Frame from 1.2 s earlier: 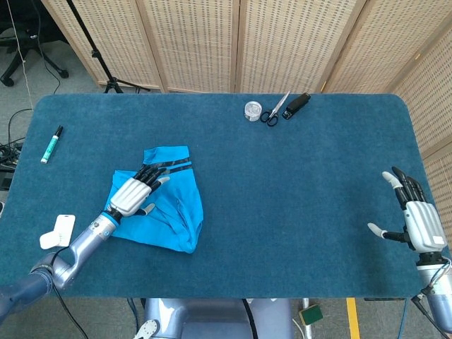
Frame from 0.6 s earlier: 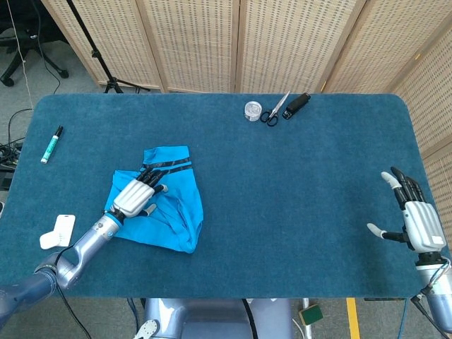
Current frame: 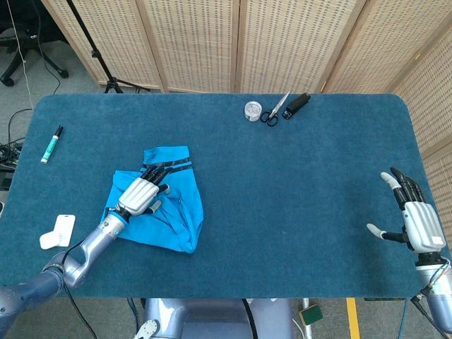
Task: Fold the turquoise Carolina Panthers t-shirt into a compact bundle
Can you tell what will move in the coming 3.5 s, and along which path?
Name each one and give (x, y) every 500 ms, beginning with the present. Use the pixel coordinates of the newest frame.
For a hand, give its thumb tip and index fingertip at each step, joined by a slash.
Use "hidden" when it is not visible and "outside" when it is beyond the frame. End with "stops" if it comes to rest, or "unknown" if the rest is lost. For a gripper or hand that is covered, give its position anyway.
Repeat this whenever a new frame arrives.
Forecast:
left robot hand: (160, 201)/(167, 194) (163, 196)/(168, 193) (166, 192)/(171, 190) (175, 187)/(180, 186) (187, 184)/(192, 184) (193, 185)/(200, 179) (184, 186)/(200, 158) (152, 182)/(159, 141)

